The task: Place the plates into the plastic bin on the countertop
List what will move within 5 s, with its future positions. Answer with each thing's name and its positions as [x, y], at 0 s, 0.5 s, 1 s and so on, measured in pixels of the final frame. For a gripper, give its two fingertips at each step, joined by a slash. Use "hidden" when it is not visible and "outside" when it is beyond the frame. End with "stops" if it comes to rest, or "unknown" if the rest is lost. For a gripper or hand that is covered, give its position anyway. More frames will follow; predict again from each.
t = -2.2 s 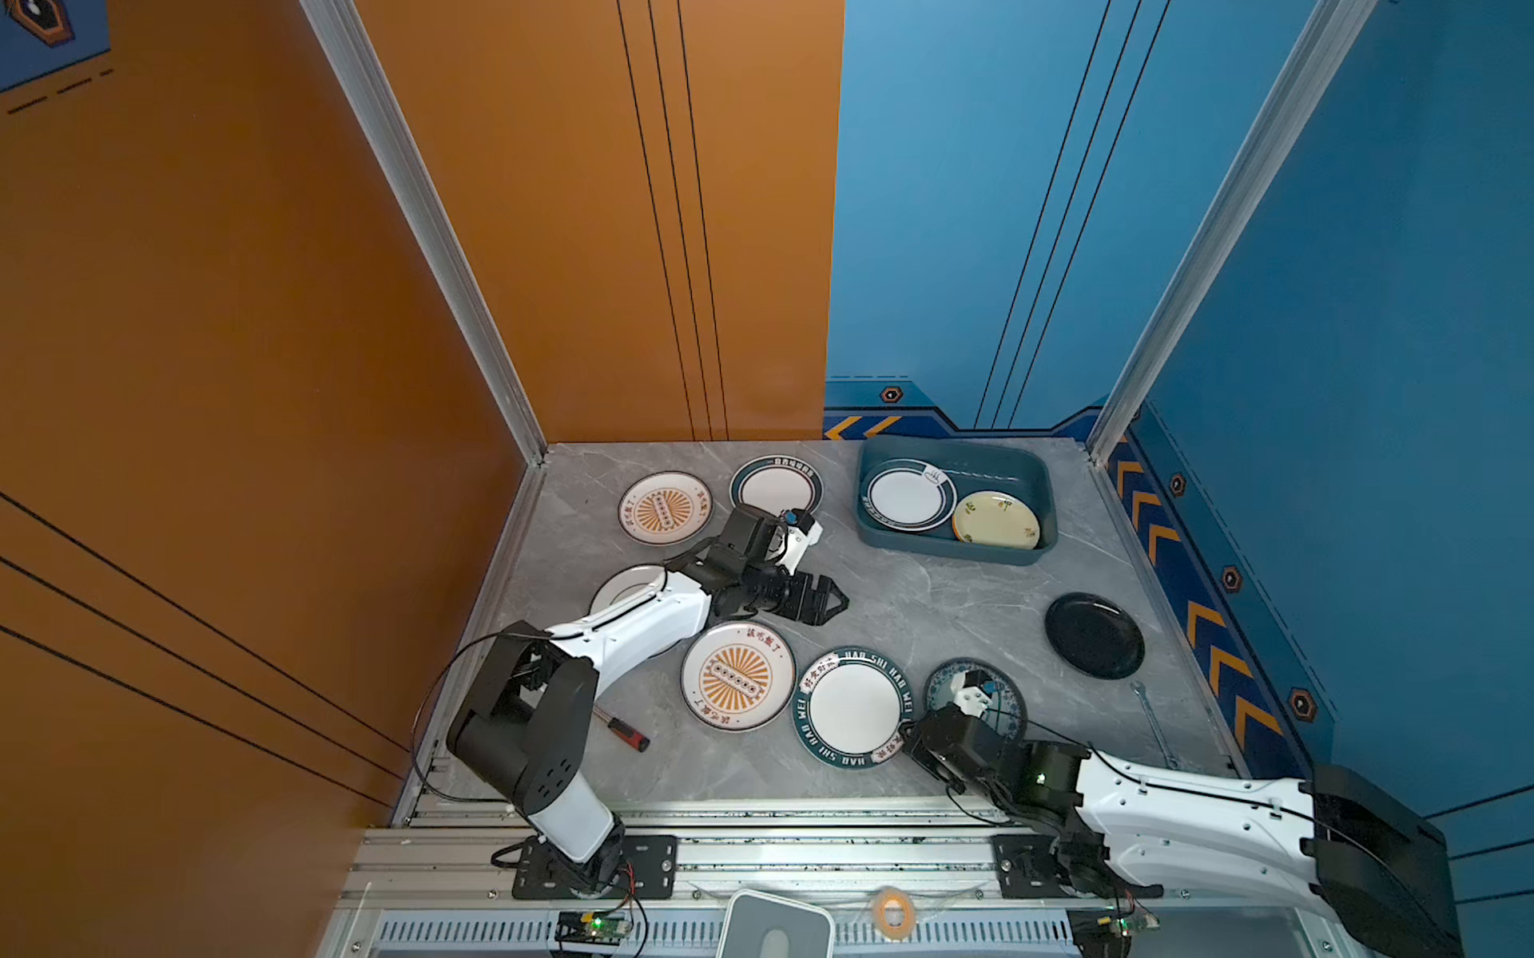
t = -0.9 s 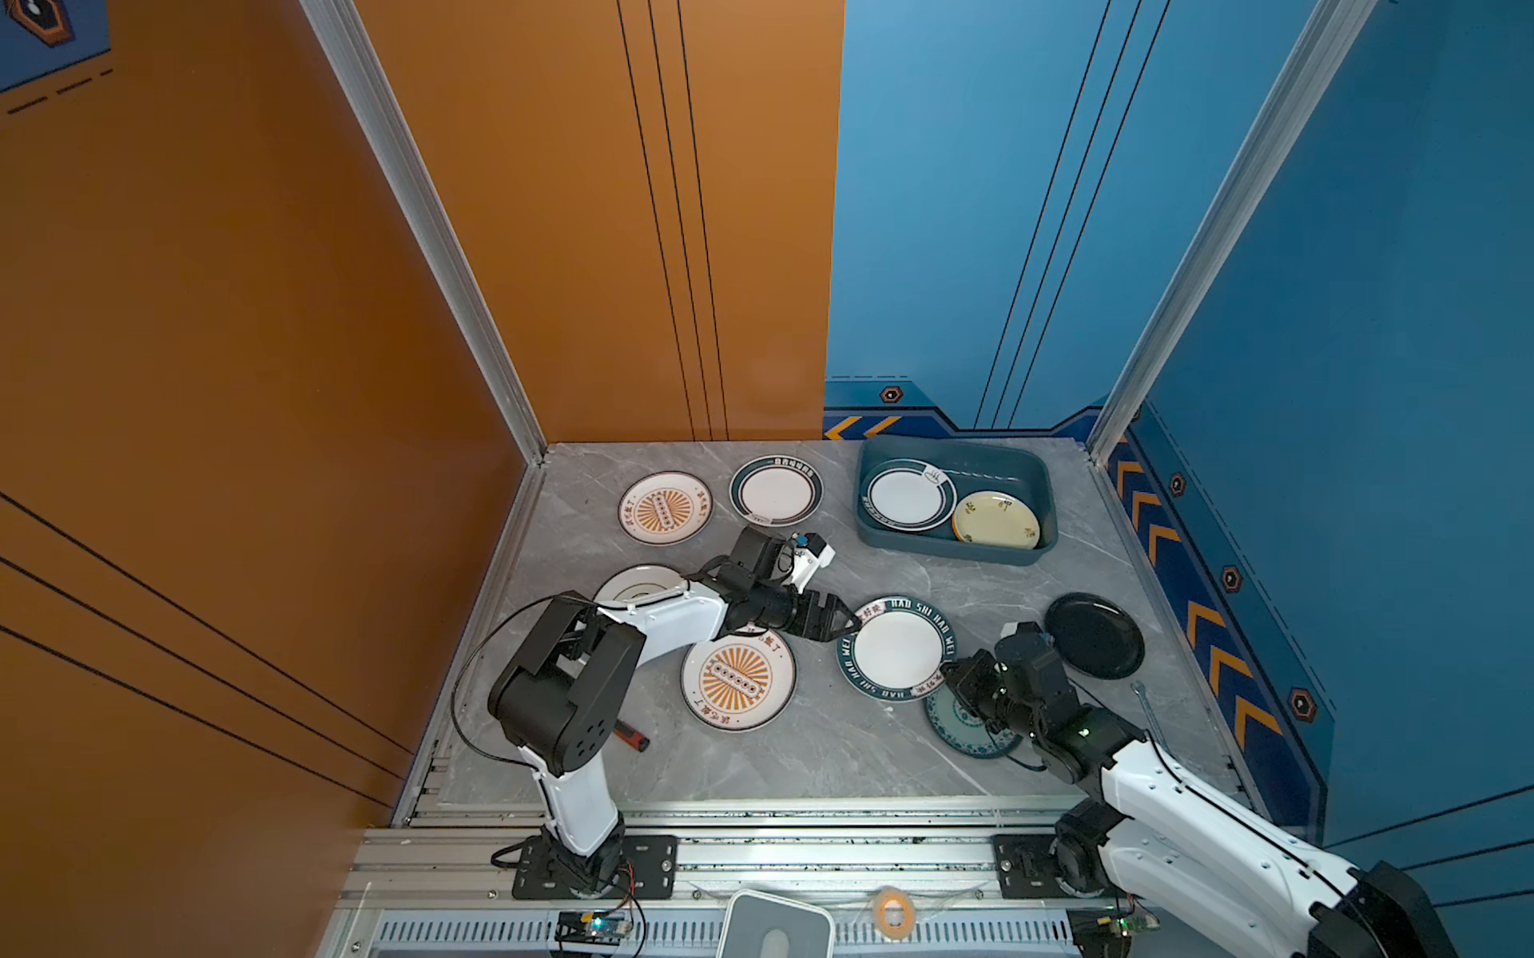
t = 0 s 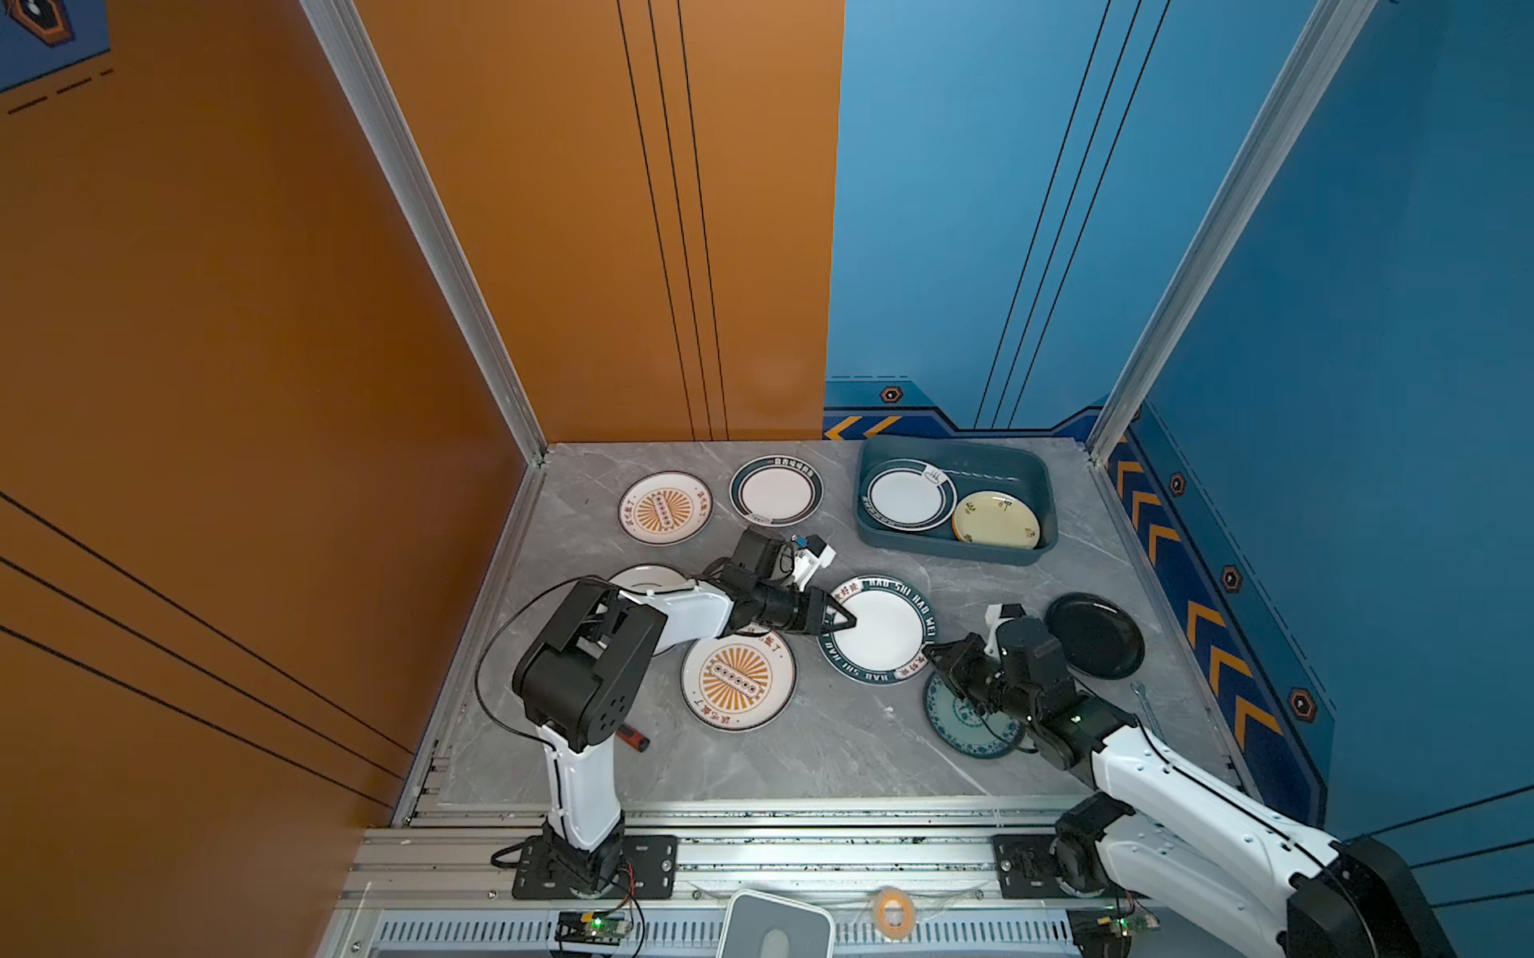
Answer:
white plate with lettered green rim: [877, 630] [872, 625] [881, 613] [885, 596] [882, 584] [905, 548] [949, 483] [935, 491] [923, 496] [908, 496] [908, 496]
robot's left gripper: [846, 625]/[856, 625] [848, 612]/[850, 612] [854, 600]/[856, 600] [859, 587]/[861, 586] [862, 593]/[875, 590] [829, 581]/[855, 575] [736, 573]/[783, 569] [699, 571]/[749, 562] stops
robot's right gripper: [924, 651]/[925, 653] [916, 655]/[919, 658] [901, 631]/[914, 642] [898, 612]/[905, 617] [894, 594]/[897, 595] [921, 561]/[924, 563] [963, 481]/[966, 484] [943, 482]/[945, 485] [934, 501]/[937, 504] [928, 502]/[941, 516] [939, 503]/[957, 516]

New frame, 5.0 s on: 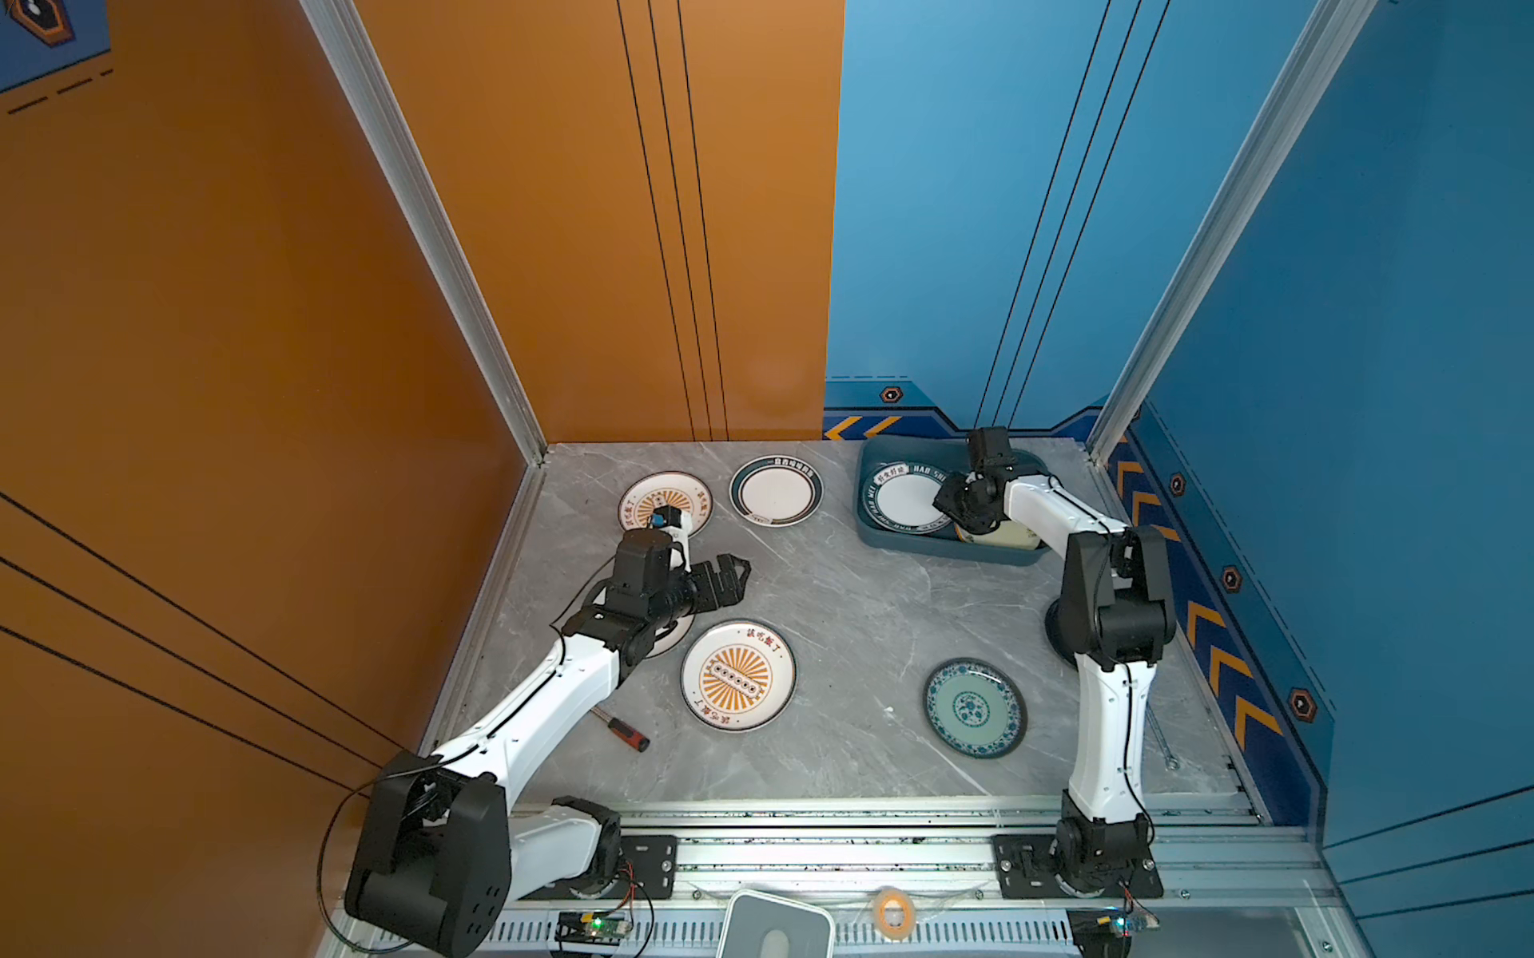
orange sunburst plate: [738, 675] [738, 675] [738, 675] [738, 675] [738, 675] [737, 675] [726, 671] [772, 625] [798, 604] [802, 595] [808, 587]
robot's left gripper: [699, 577]/[749, 567] [700, 583]/[751, 575] [683, 585]/[736, 575] [681, 584]/[733, 574] [678, 585]/[730, 574] [676, 585]/[728, 573] [676, 585]/[728, 573] [696, 585]/[743, 574] [729, 586]/[770, 576] [772, 585]/[786, 580] [782, 571]/[785, 570]
robot's right gripper: [938, 503]/[956, 516] [956, 471]/[981, 481] [849, 637]/[871, 641] [811, 668]/[830, 673] [792, 680]/[811, 687] [772, 676]/[787, 683] [774, 673]/[775, 674] [818, 631]/[819, 632] [846, 609]/[847, 610] [848, 604]/[849, 605] [854, 598]/[856, 599]

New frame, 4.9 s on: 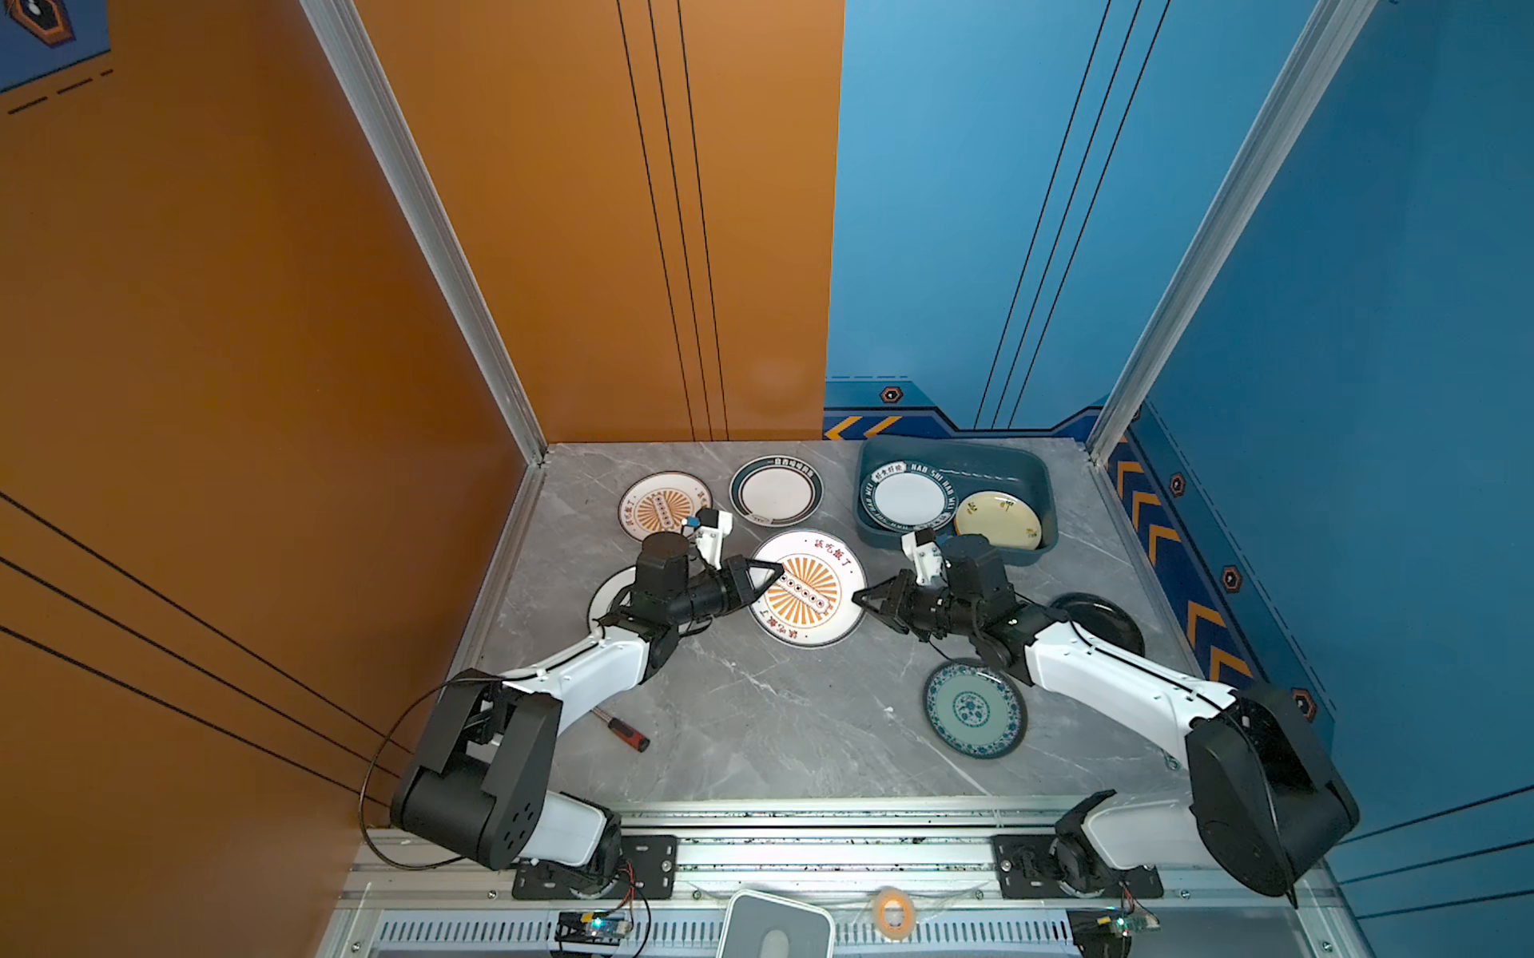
orange sunburst plate: [808, 587] [810, 587] [813, 587] [842, 564] [909, 521] [941, 502] [933, 501] [925, 499] [917, 496] stops
robot's left gripper: [781, 574]/[784, 572] [791, 573]/[793, 572] [787, 577]/[794, 572] [787, 584]/[810, 572] [740, 581]/[783, 574] [719, 595]/[767, 585] [716, 595]/[765, 585] [717, 595]/[765, 585] [718, 595]/[765, 585] [719, 598]/[766, 587] [720, 583]/[768, 571]
robot's right gripper: [854, 599]/[855, 601] [844, 588]/[856, 599] [835, 579]/[837, 581] [851, 574]/[853, 576] [951, 503]/[954, 506] [964, 497]/[966, 500] [956, 503]/[958, 506] [950, 495]/[955, 501] [938, 493]/[950, 507] [945, 488]/[965, 500] [962, 502]/[985, 511]

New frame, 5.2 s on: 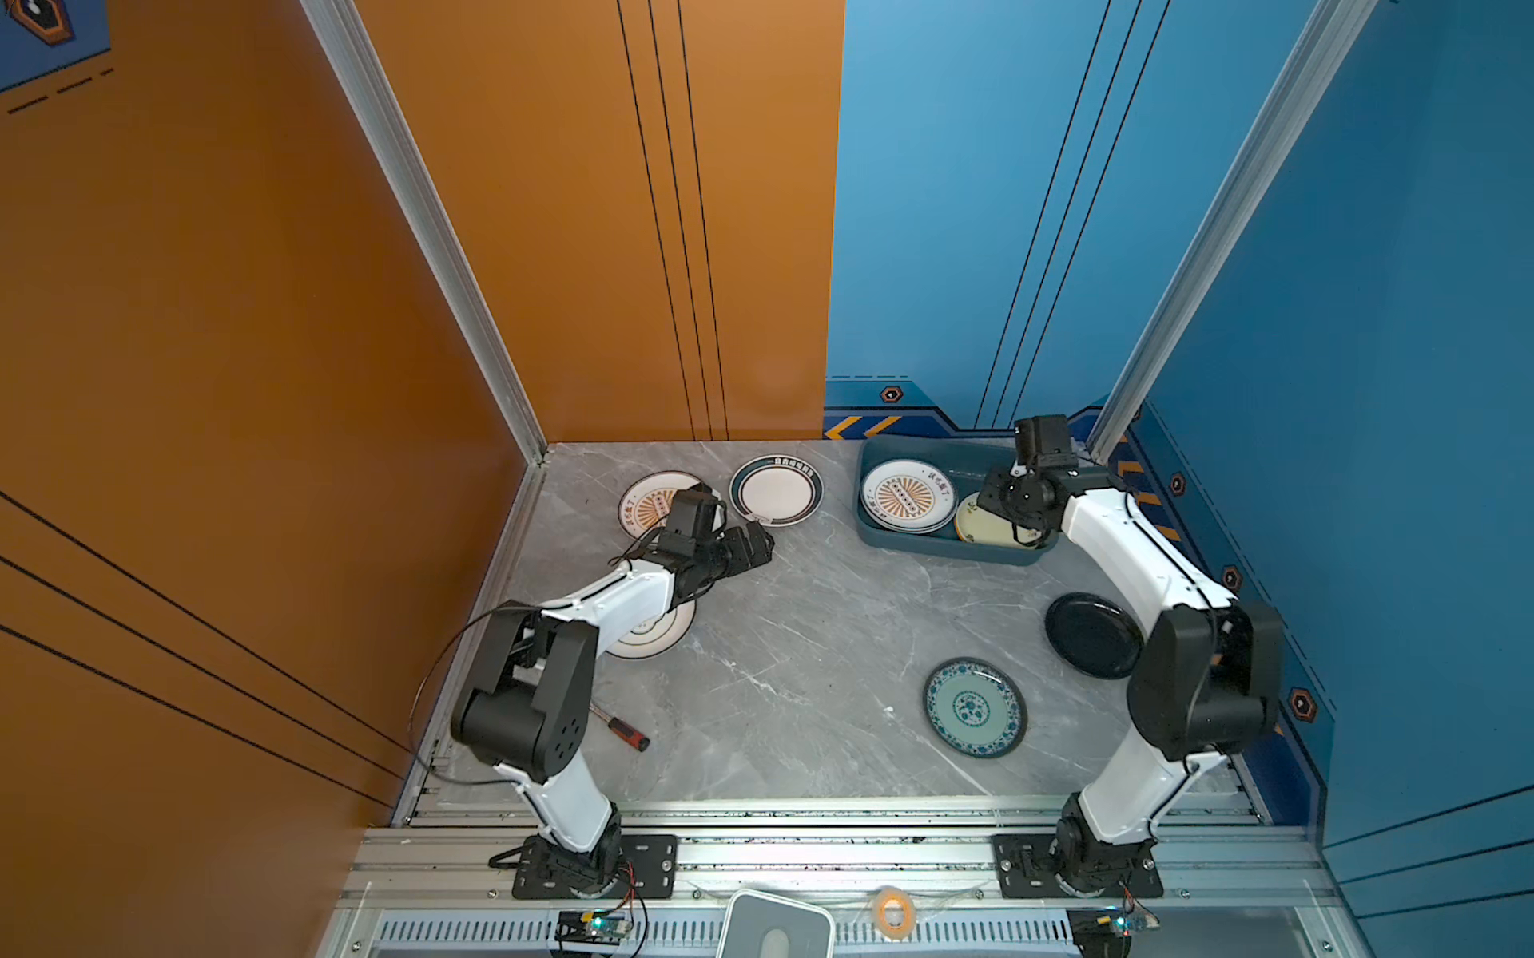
white plate with dark ringed rim: [774, 491] [774, 491] [774, 491] [777, 491] [781, 494] [786, 509] [777, 556] [777, 564] [782, 578] [789, 582] [793, 572]
robot's left gripper: [725, 560]/[772, 542] [737, 552]/[772, 529] [745, 532]/[769, 512] [749, 520]/[761, 508] [751, 516]/[754, 513] [746, 525]/[748, 523] [733, 570]/[735, 568] [725, 571]/[727, 569] [731, 582]/[733, 581] stops
robot's right gripper: [983, 495]/[1006, 505] [987, 534]/[1008, 545] [983, 537]/[1002, 548] [980, 543]/[999, 554] [978, 547]/[997, 558] [970, 556]/[989, 567] [913, 569]/[938, 583] [857, 596]/[882, 609] [828, 592]/[847, 606] [818, 588]/[824, 594] [818, 581]/[820, 583]

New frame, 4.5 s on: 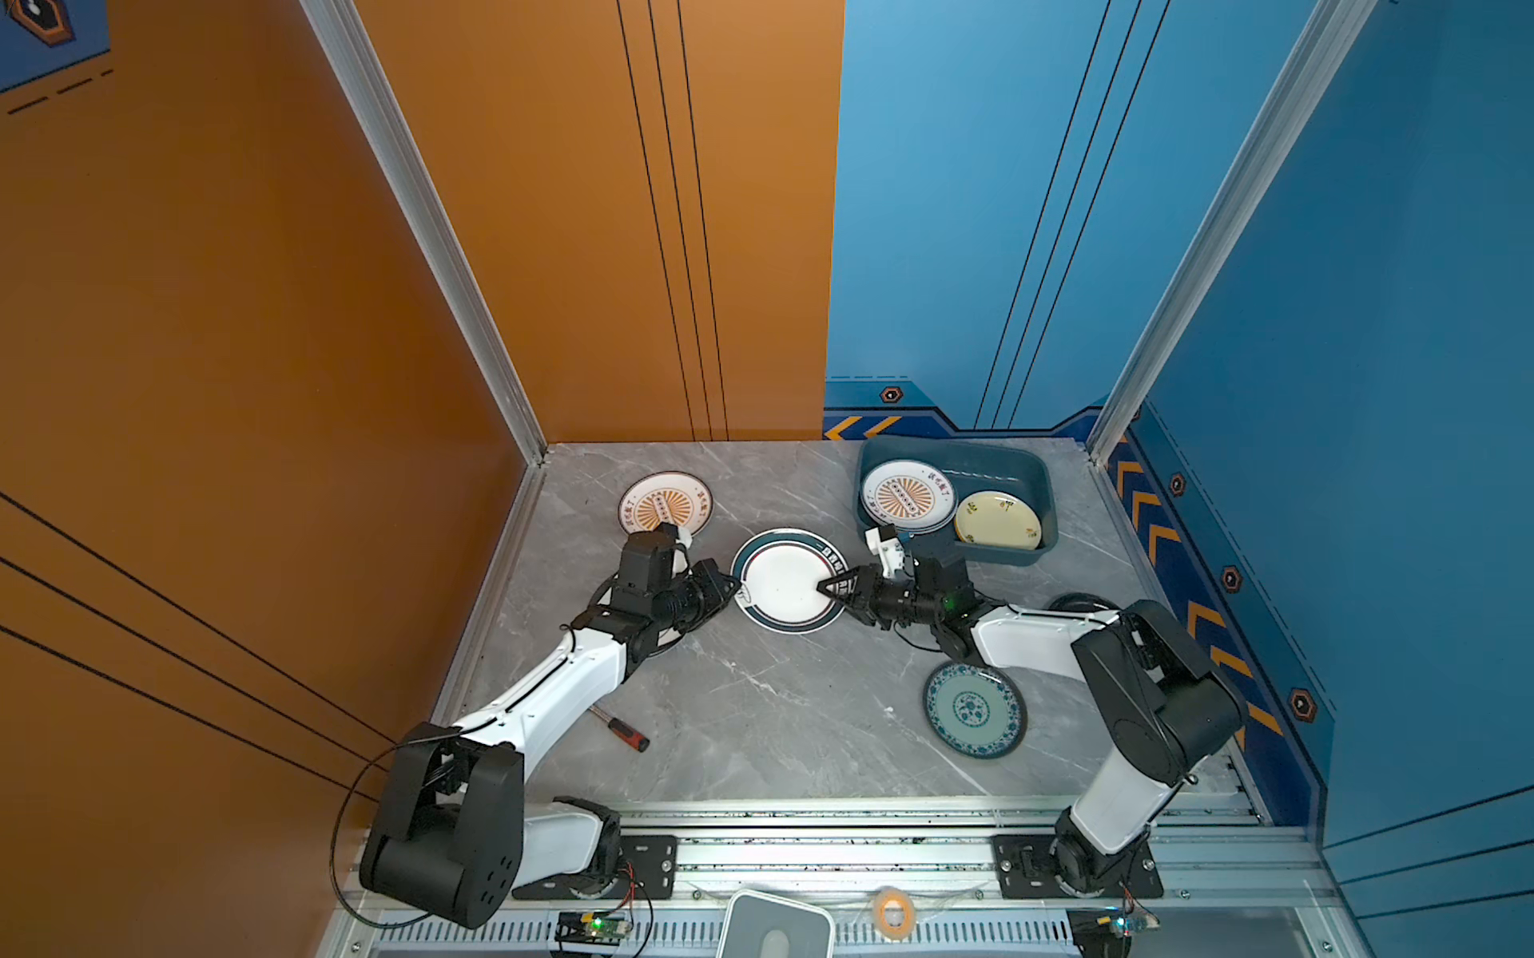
white plate with dark ringed rim: [789, 582] [789, 575] [862, 530] [927, 492] [944, 498] [932, 496] [924, 494] [916, 493] stops
robot's left gripper: [738, 585]/[740, 583] [737, 588]/[742, 584] [724, 600]/[757, 580] [670, 596]/[714, 568] [623, 580]/[667, 548] [602, 580]/[641, 544] [588, 570]/[625, 534] [590, 568]/[627, 532] [591, 566]/[628, 530] [605, 540]/[637, 508] [619, 544]/[643, 515]
robot's right gripper: [818, 587]/[825, 595] [818, 581]/[820, 583] [852, 560]/[854, 561] [961, 491]/[964, 493] [968, 505]/[970, 508] [953, 501]/[957, 508] [937, 496]/[951, 513] [927, 503]/[948, 518] [960, 499]/[988, 507] [967, 516]/[993, 527] [960, 533]/[984, 545]

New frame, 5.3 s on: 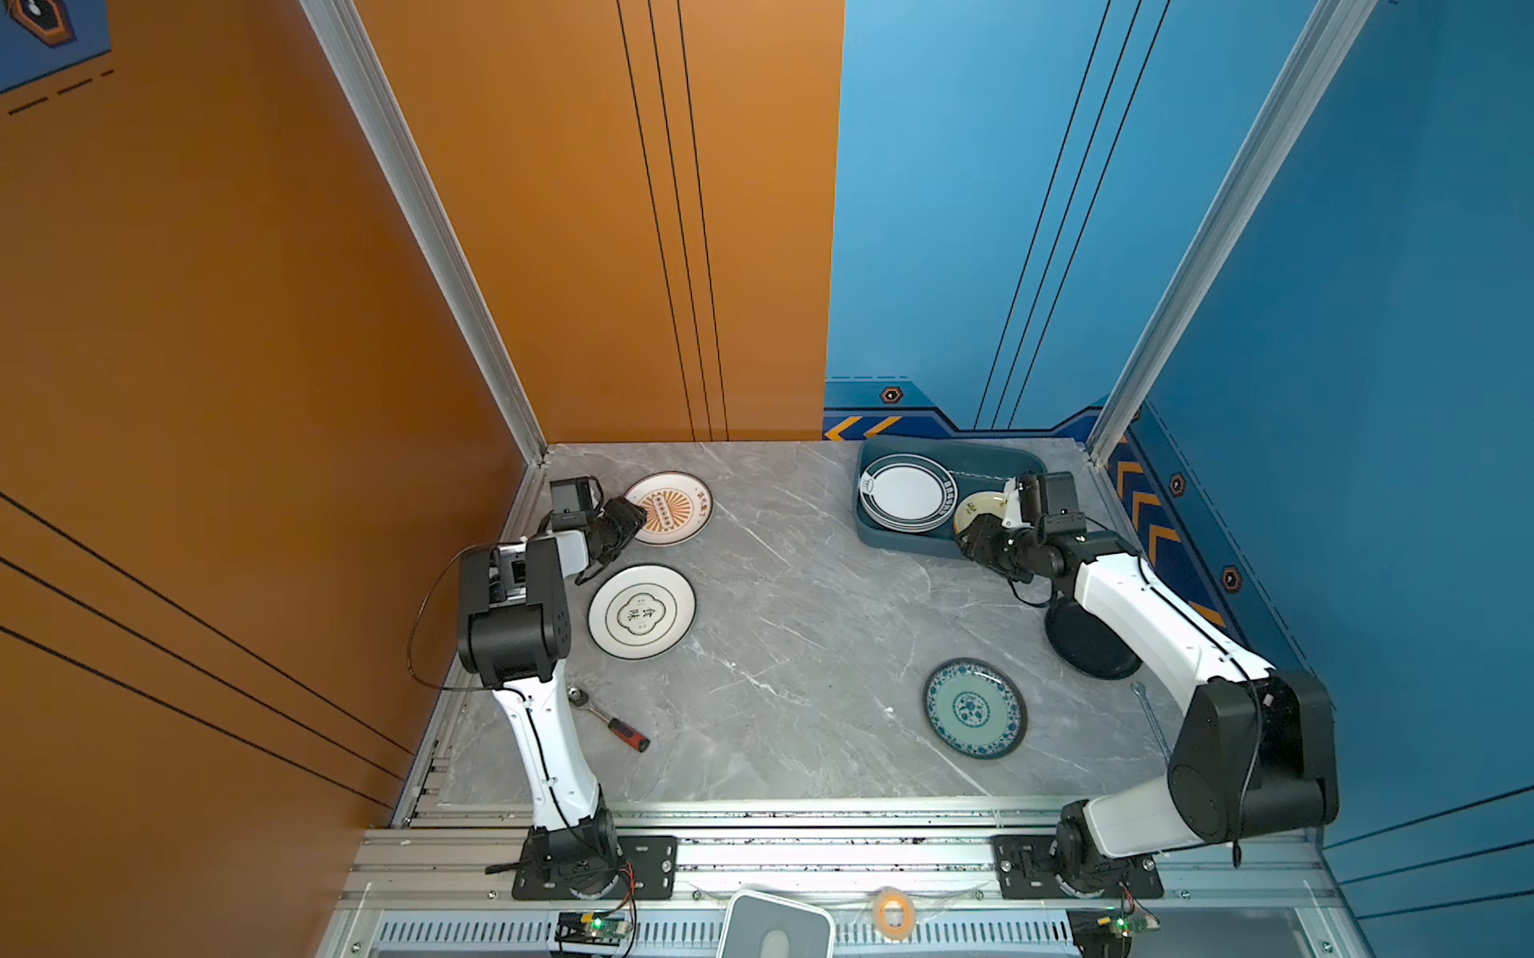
orange sunburst plate: [666, 508] [670, 504] [678, 502] [702, 515] [743, 530] [785, 543] [807, 557] [809, 560] [817, 560] [877, 536] [922, 509]
robot's left gripper: [628, 533]/[646, 512] [637, 530]/[645, 522] [644, 518]/[645, 517] [661, 532]/[662, 530] [687, 522]/[688, 520] [732, 550]/[734, 548] [758, 561]/[759, 560] [757, 562]/[759, 561] [748, 575]/[770, 561] [678, 586]/[723, 562] [597, 623]/[644, 588]
robot's right gripper: [957, 539]/[981, 551] [954, 547]/[978, 559] [952, 550]/[976, 562] [937, 554]/[962, 568] [883, 553]/[909, 565] [849, 554]/[870, 565] [840, 555]/[854, 564] [839, 557]/[842, 560] [841, 556]/[843, 558] [919, 529]/[921, 531] [974, 496]/[975, 499]

